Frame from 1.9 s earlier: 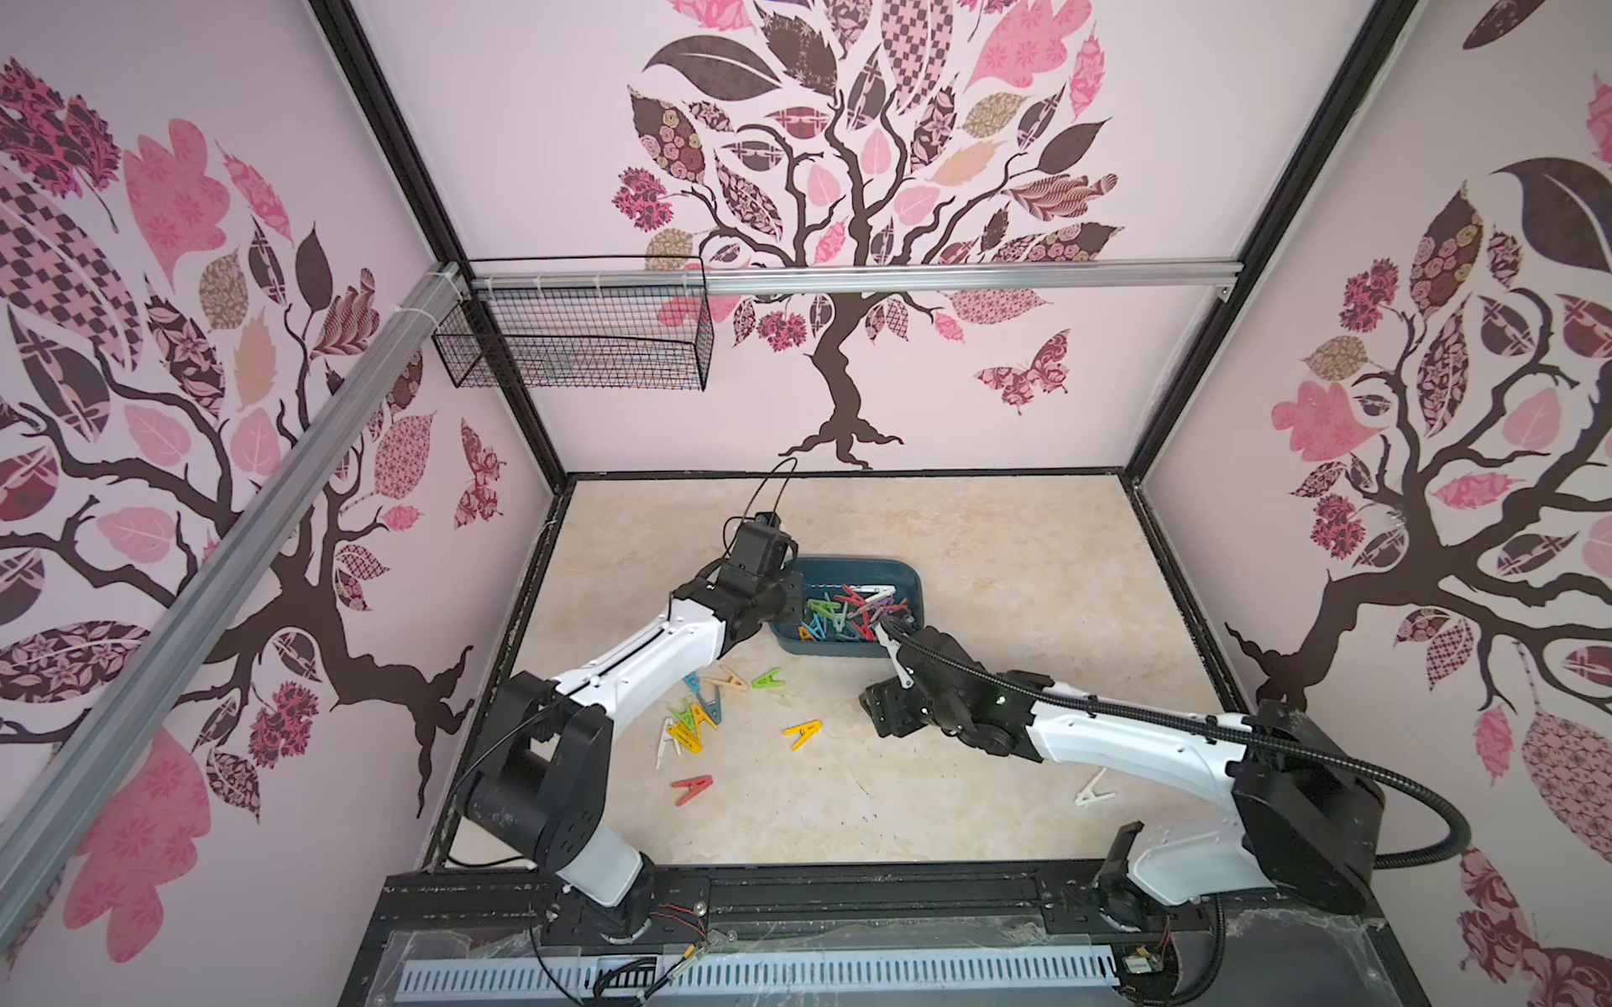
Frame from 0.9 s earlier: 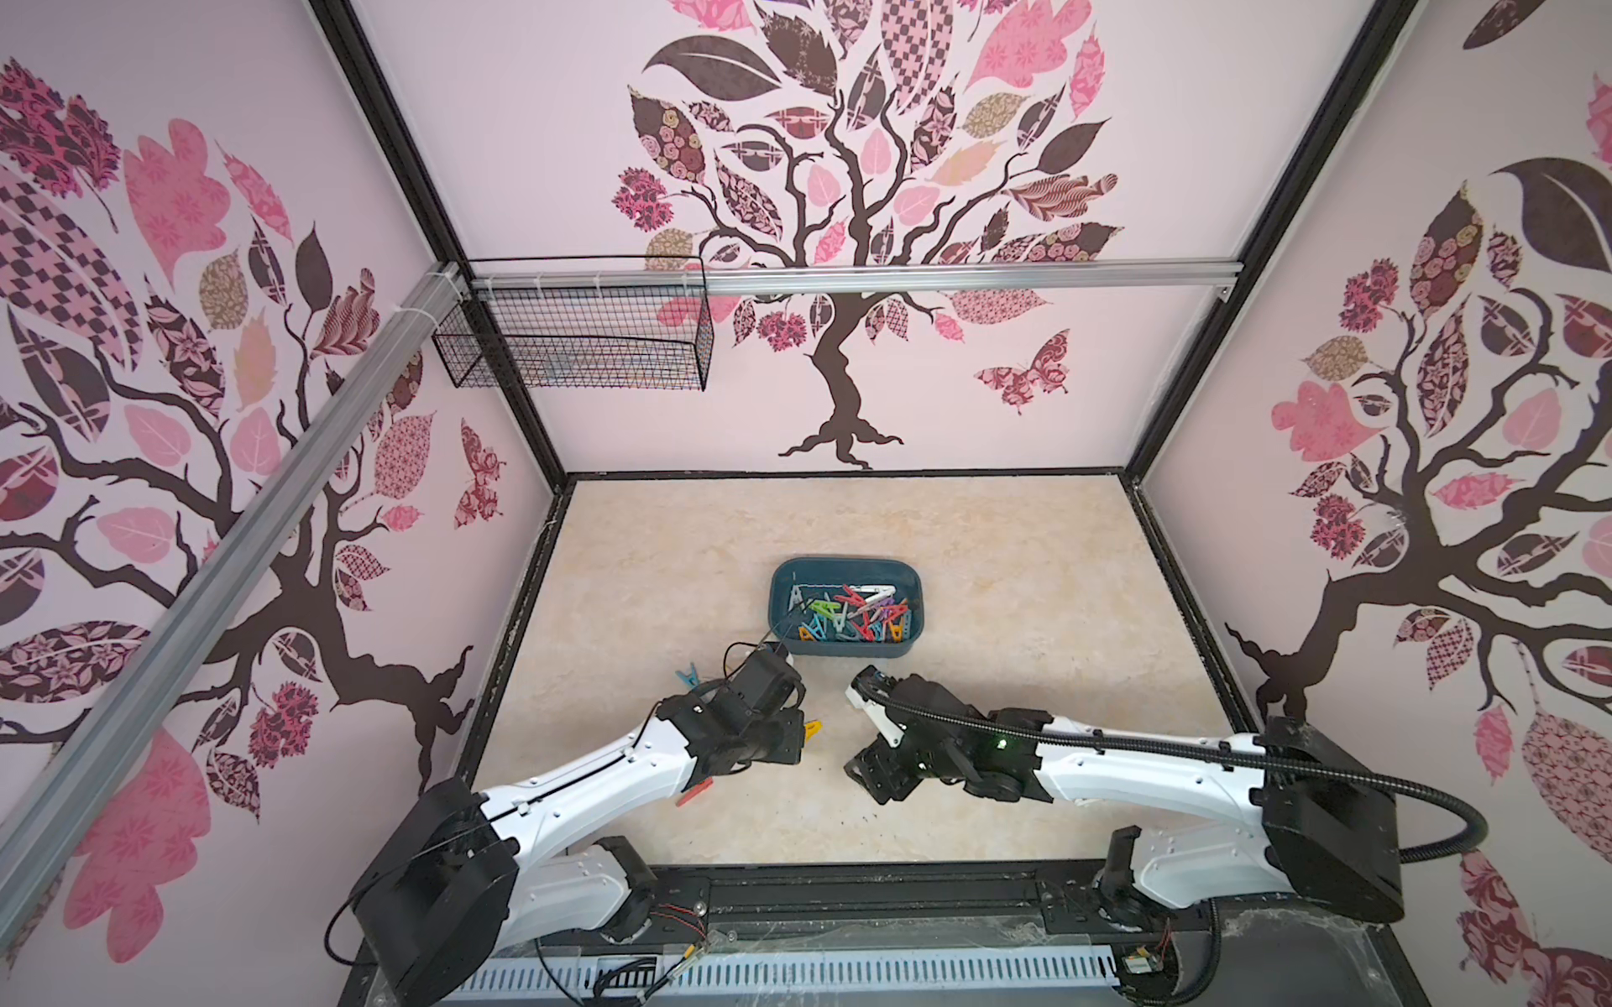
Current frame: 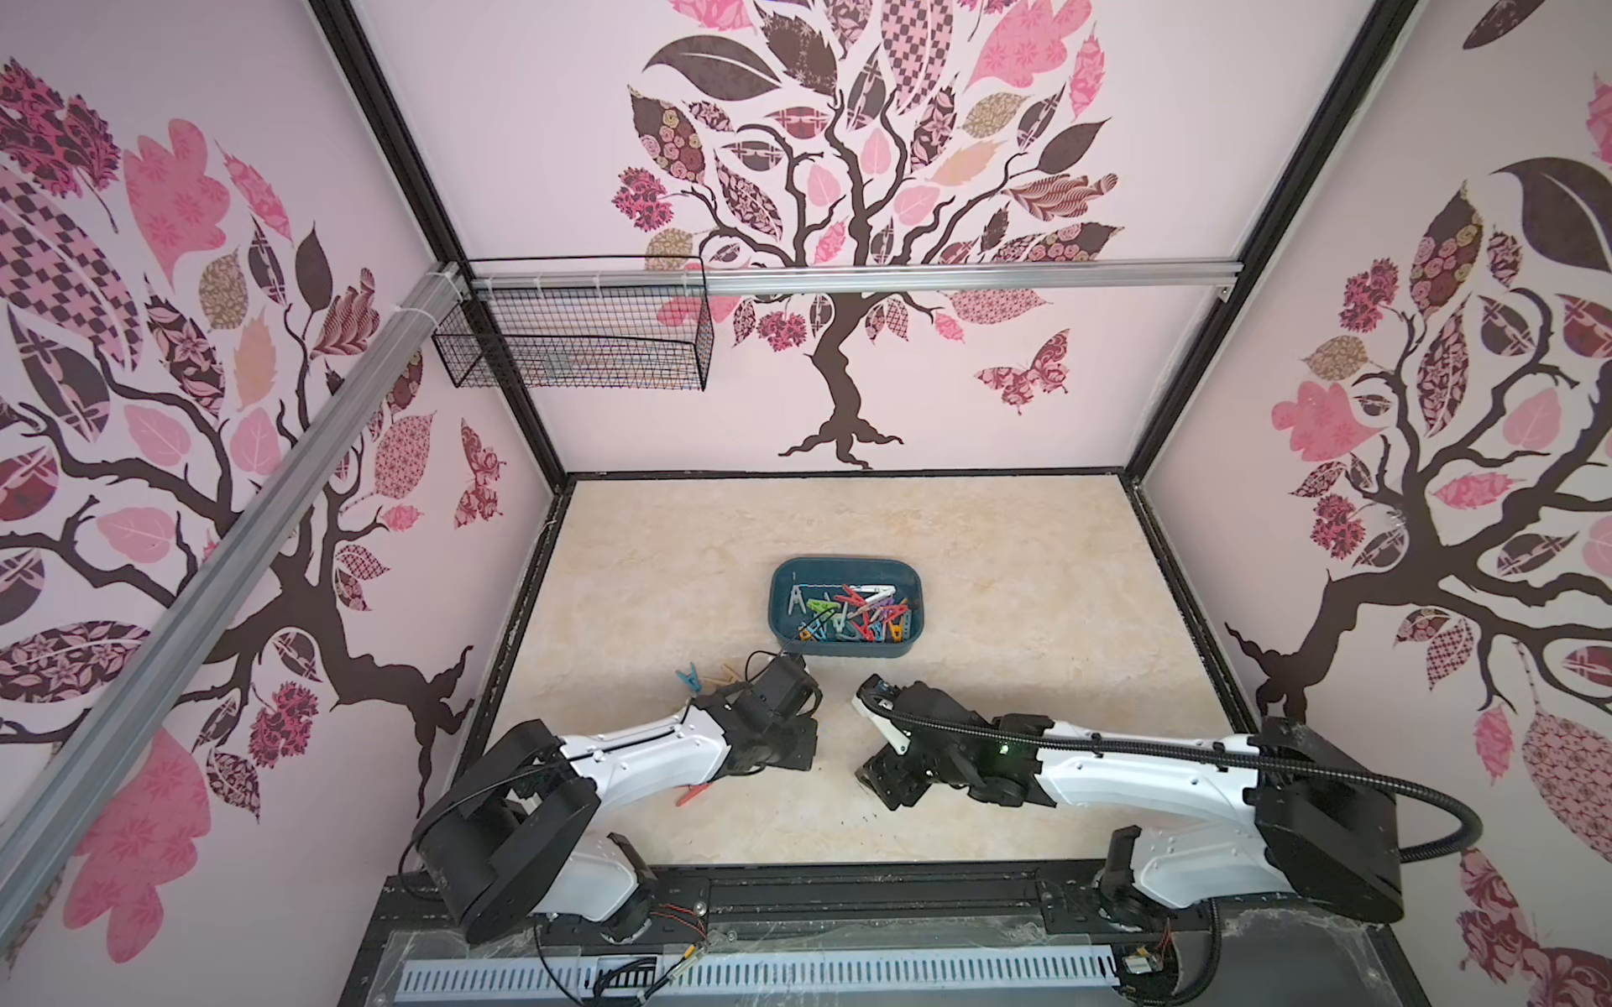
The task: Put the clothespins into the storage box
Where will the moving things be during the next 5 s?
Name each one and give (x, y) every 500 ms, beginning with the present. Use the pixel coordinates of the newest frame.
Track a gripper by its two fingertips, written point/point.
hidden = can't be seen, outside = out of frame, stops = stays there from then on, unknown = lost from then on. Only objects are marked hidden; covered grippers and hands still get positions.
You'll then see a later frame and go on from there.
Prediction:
yellow clothespin: hidden hidden (685, 735) (685, 735) (685, 735) hidden hidden hidden hidden (831, 750) (831, 750)
white clothespin: hidden hidden (665, 743) (665, 743) hidden hidden hidden hidden hidden (799, 737) (803, 735)
robot's left gripper: (802, 745)/(806, 746) (797, 677)/(798, 677) (803, 600)/(804, 600) (784, 580)/(805, 580) (713, 688)/(736, 683) (680, 749)/(702, 739) (673, 743)/(691, 732) (697, 732)/(707, 727) (783, 736)/(801, 736) (770, 720)/(789, 720) (778, 741)/(795, 743)
robot's right gripper: (855, 774)/(884, 739) (854, 728)/(889, 700) (843, 649)/(885, 631) (846, 657)/(886, 640) (833, 693)/(870, 671) (815, 720)/(850, 694) (812, 718)/(846, 693) (812, 720)/(848, 694) (832, 710)/(869, 689) stops

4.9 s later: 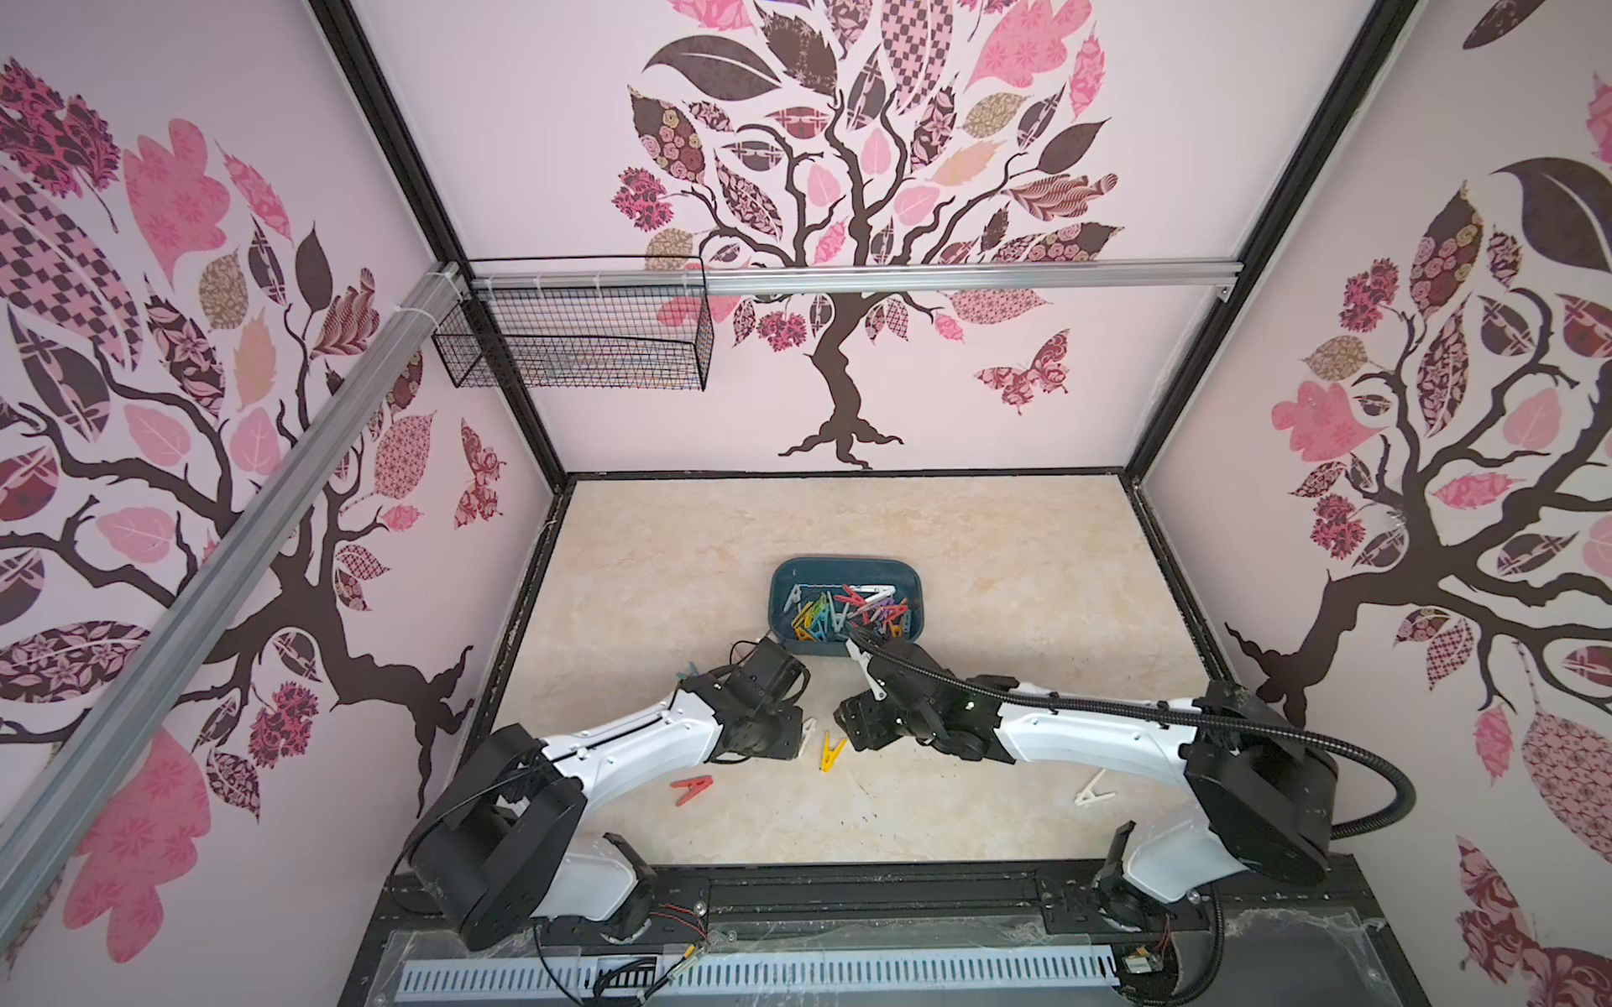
yellow clothespin: (831, 750) (831, 750) (831, 750) (831, 750) (831, 750) (831, 750) (832, 750) (836, 750) (836, 748) (824, 748) (822, 691)
white clothespin: (803, 735) hidden hidden hidden (801, 592) (798, 592) (798, 592) (798, 592) (798, 592) (798, 592) hidden
robot's left gripper: (776, 737)/(795, 739) (782, 726)/(785, 727) (779, 612)/(781, 612) (793, 582)/(807, 582) (784, 592)/(801, 592) (798, 720)/(816, 723) (807, 748)/(825, 752) (820, 738)/(836, 742) (821, 725)/(838, 729) (825, 734)/(827, 734) (814, 622)/(816, 622)
robot's right gripper: (834, 713)/(870, 692) (835, 712)/(871, 692) (843, 695)/(881, 676) (853, 635)/(895, 619) (868, 668)/(907, 653) (862, 741)/(897, 717) (876, 756)/(912, 735) (876, 757)/(912, 736) (876, 757)/(912, 735) (876, 757)/(912, 735) (877, 743)/(914, 720)

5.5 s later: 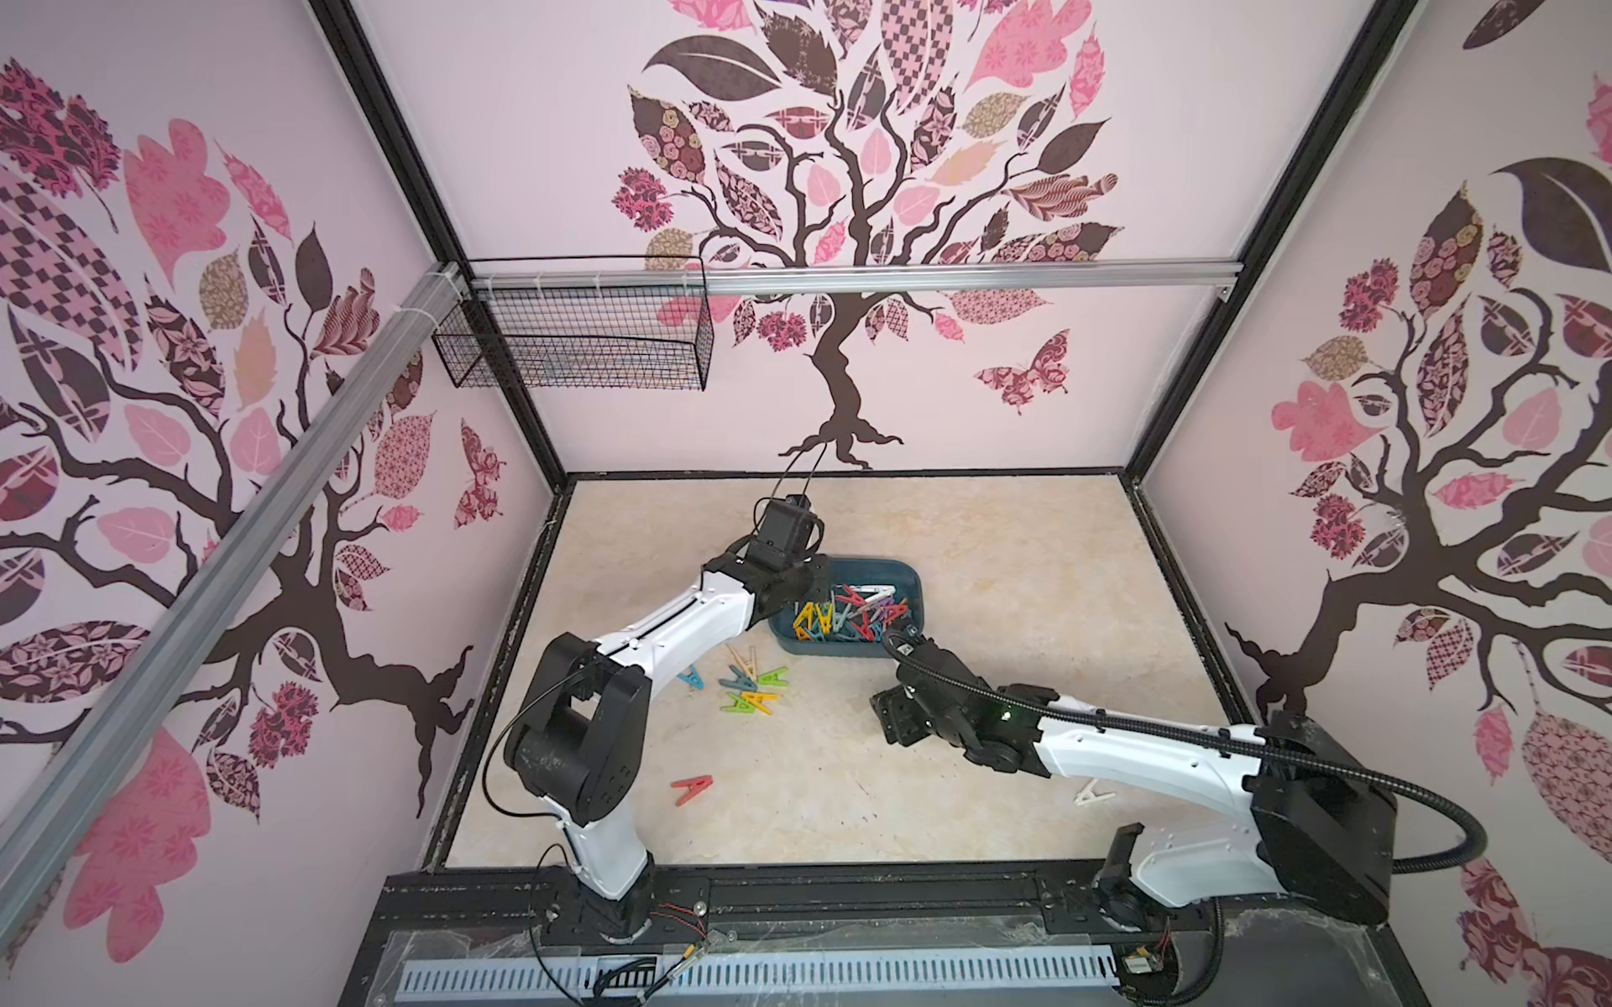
teal clothespin: (690, 677) hidden (690, 677) (690, 677) (690, 679) (690, 682) hidden hidden (814, 624) stops
robot's left gripper: (806, 572)/(826, 572) (733, 639)/(756, 636) (658, 698)/(683, 679) (662, 693)/(682, 674) (669, 685)/(684, 671) (683, 675)/(684, 674) (760, 609)/(762, 608) (790, 598)/(807, 597) (737, 663)/(756, 659) (669, 760)/(694, 745) (667, 782)/(697, 761)
robot's right gripper: (871, 699)/(910, 678) (843, 729)/(877, 703) (826, 736)/(859, 710) (820, 736)/(854, 712) (821, 736)/(854, 711) (823, 734)/(857, 710) (853, 709)/(890, 688) (867, 697)/(904, 680) (848, 727)/(882, 705) (833, 728)/(867, 703) (833, 728)/(868, 703)

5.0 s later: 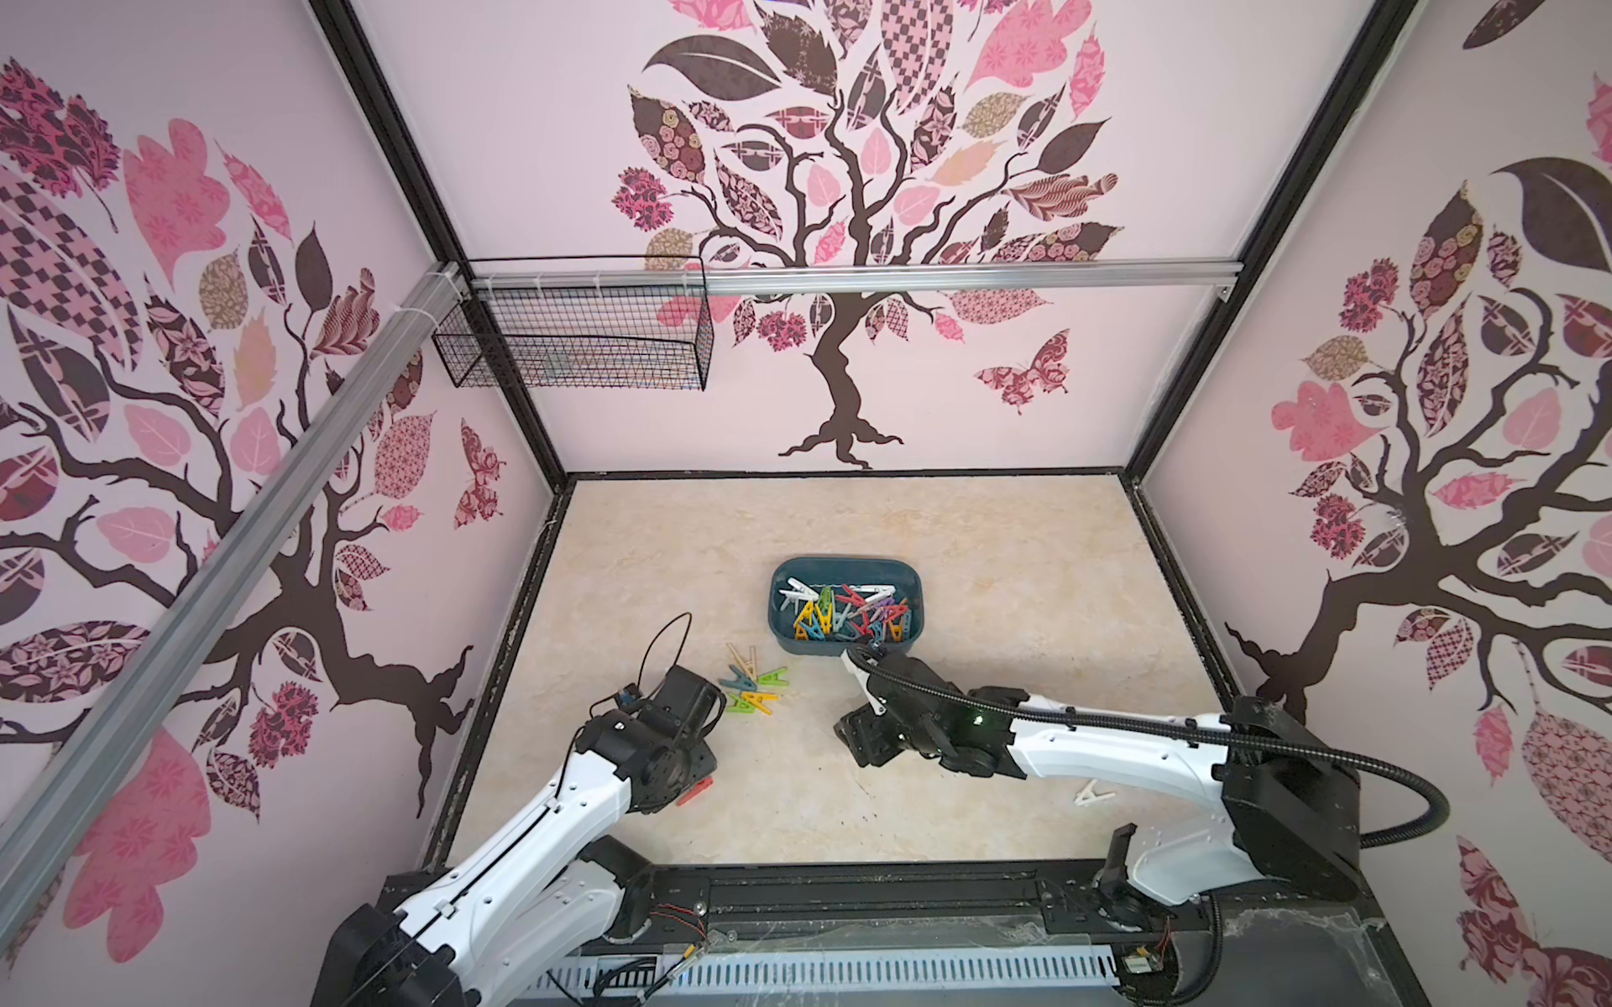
red clothespin: (690, 788) (695, 785) (730, 768) (750, 711) (779, 628) (790, 614) stops
robot's left gripper: (667, 782)/(697, 761) (685, 786)/(710, 767) (729, 749)/(730, 748) (742, 682)/(743, 682) (779, 580)/(789, 578) (750, 589)/(766, 586) (700, 666)/(713, 658) (712, 677)/(725, 669) (722, 685)/(733, 679) (721, 669)/(736, 662) (735, 665)/(752, 658)
robot's right gripper: (833, 728)/(868, 703) (834, 727)/(868, 703) (839, 729)/(874, 705) (845, 719)/(882, 697) (881, 668)/(920, 651) (876, 682)/(913, 665) (852, 706)/(888, 687) stops

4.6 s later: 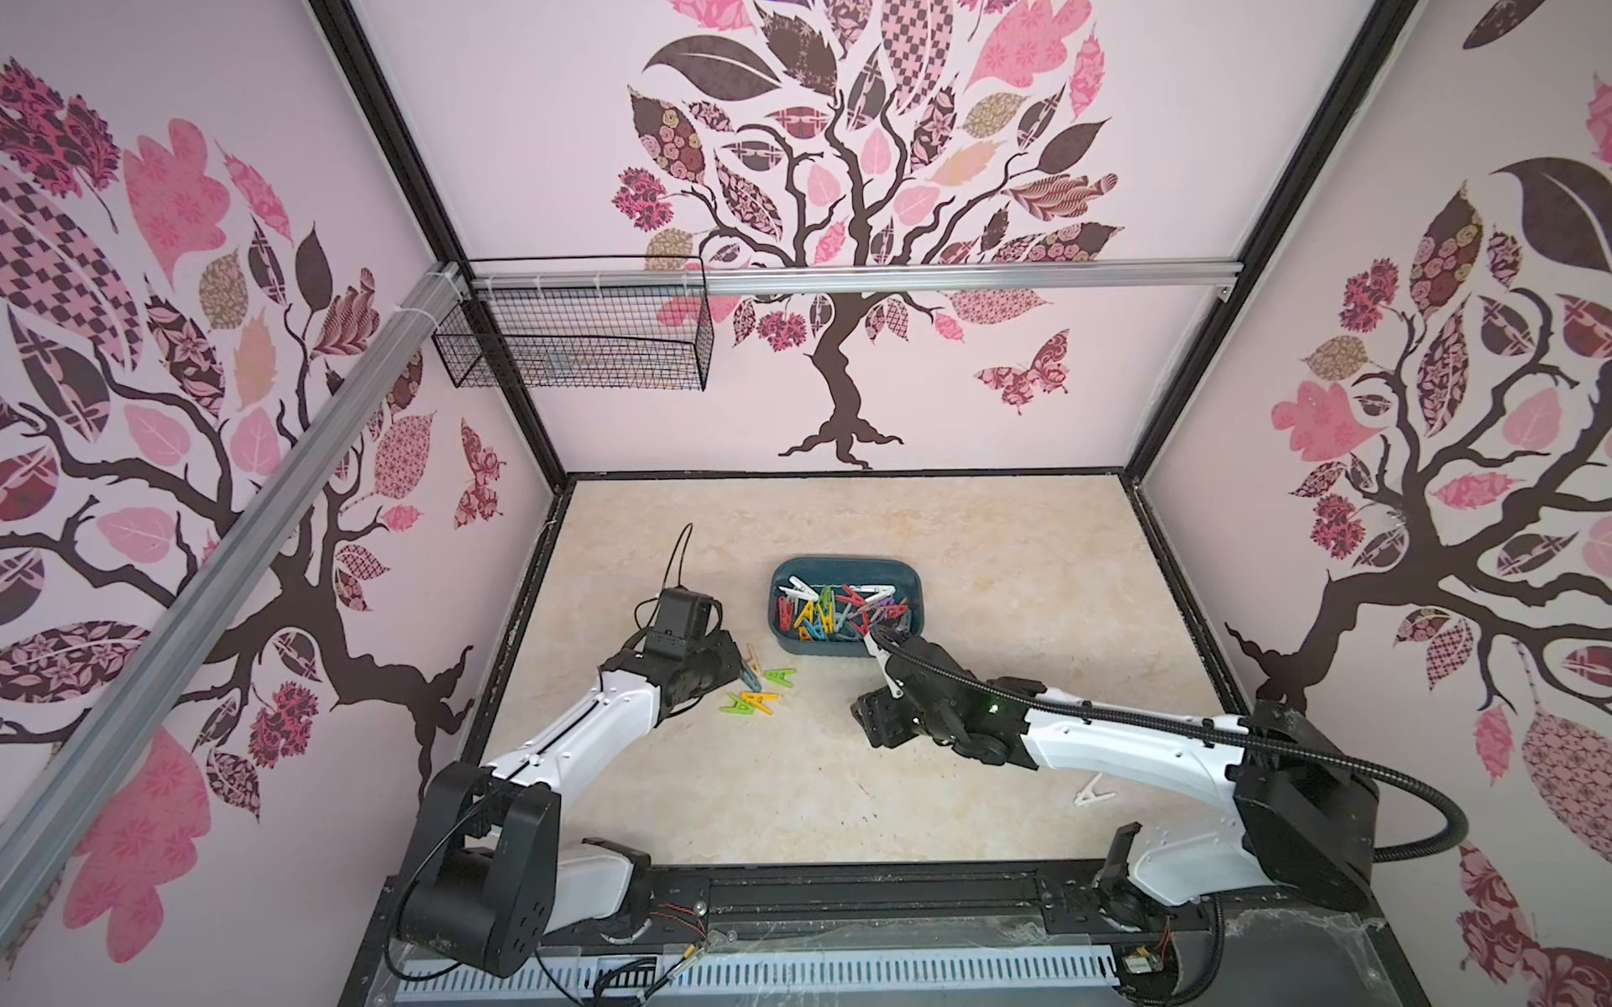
blue clothespin: (748, 677) (748, 677) (743, 672) (779, 597) (795, 600) (806, 612) stops
green clothespin: (741, 702) (741, 705) (738, 710) (738, 710) (738, 710) (738, 710) (738, 710) (738, 710) (730, 712) hidden (786, 605)
robot's left gripper: (723, 665)/(740, 657) (738, 665)/(753, 659) (741, 656)/(744, 654) (772, 570)/(774, 569) (750, 566)/(766, 560) (714, 686)/(731, 677) (719, 699)/(735, 691) (725, 702)/(737, 695) (731, 699)/(732, 699) (745, 646)/(746, 645) (789, 575)/(790, 574)
robot's right gripper: (852, 706)/(887, 687) (852, 706)/(888, 687) (857, 706)/(893, 688) (860, 705)/(897, 687) (865, 711)/(902, 692) (844, 721)/(877, 697) (825, 721)/(859, 695) (814, 725)/(847, 696) (815, 725)/(847, 695) (824, 710)/(859, 681) (857, 640)/(897, 620)

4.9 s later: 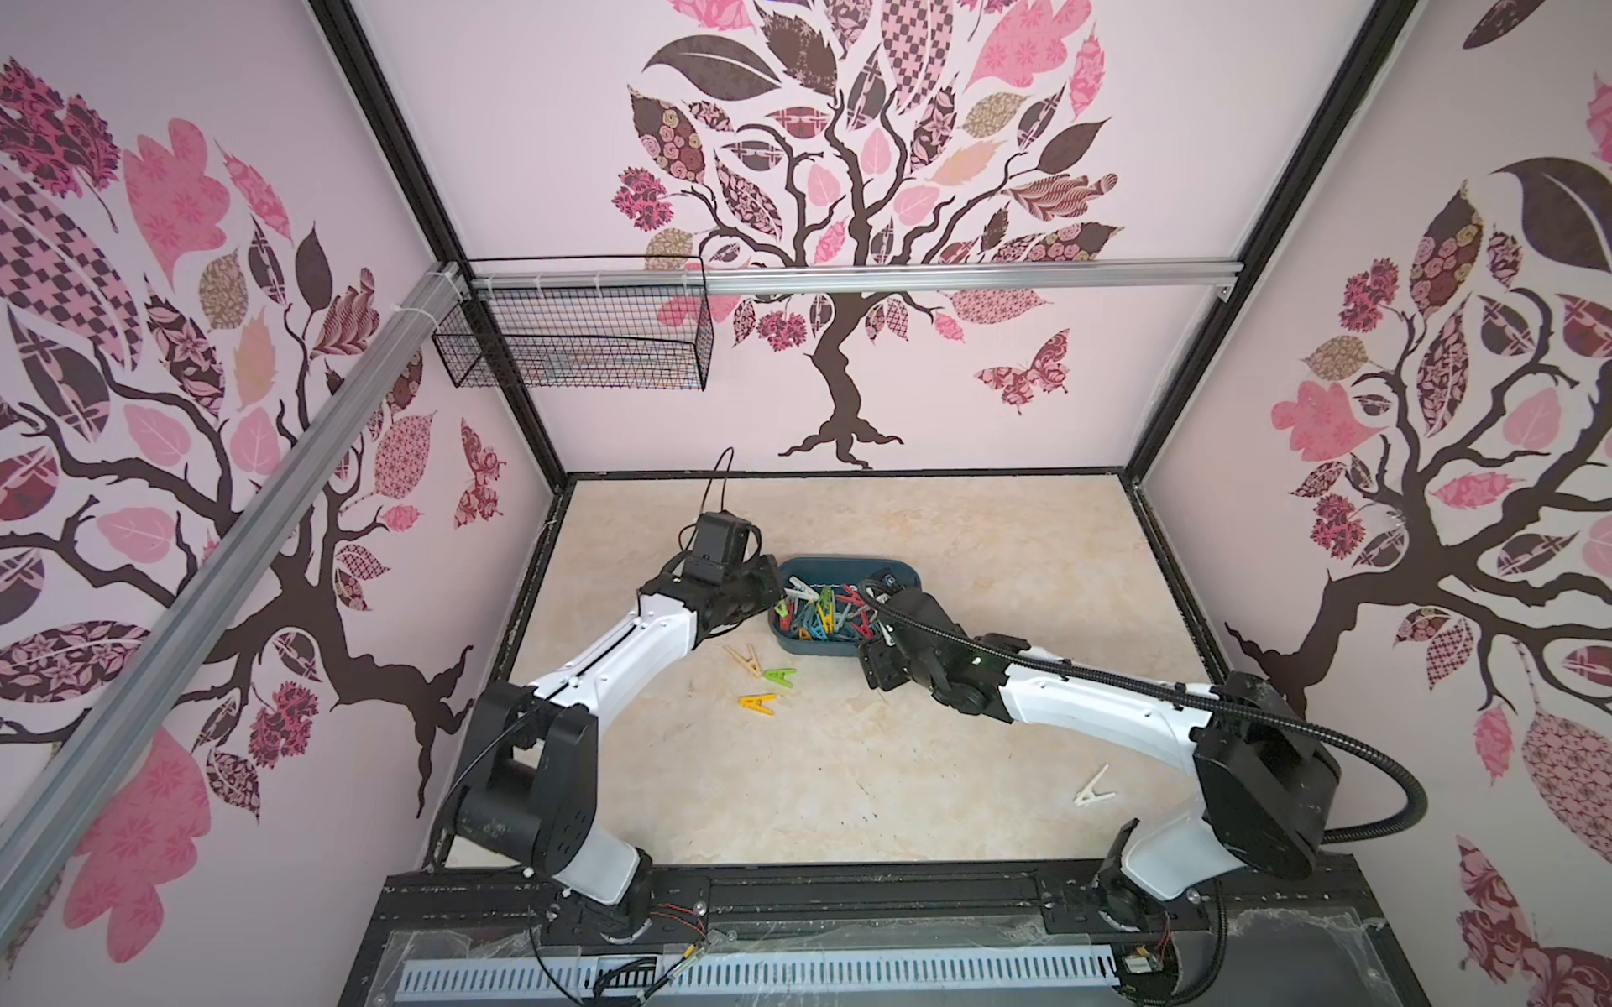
green clothespin: (778, 607) (819, 597) stops
peach clothespin: (746, 660) (746, 660) (746, 660) (746, 660) hidden hidden hidden (796, 612) (850, 594) stops
robot's left gripper: (778, 585)/(779, 585) (788, 565)/(801, 561) (714, 622)/(730, 615) (725, 672)/(747, 663) (723, 660)/(744, 650) (725, 660)/(736, 655) (725, 640)/(726, 639) (787, 584)/(788, 583) (825, 555)/(843, 551) (770, 619)/(789, 616) (737, 700)/(764, 692)
robot's right gripper: (857, 646)/(897, 625) (860, 652)/(899, 632) (831, 697)/(867, 672) (827, 705)/(861, 681) (833, 713)/(867, 689) (836, 715)/(870, 691) (838, 716)/(872, 692) (854, 684)/(892, 664) (867, 681)/(905, 662) (849, 710)/(884, 686) (826, 743)/(856, 710)

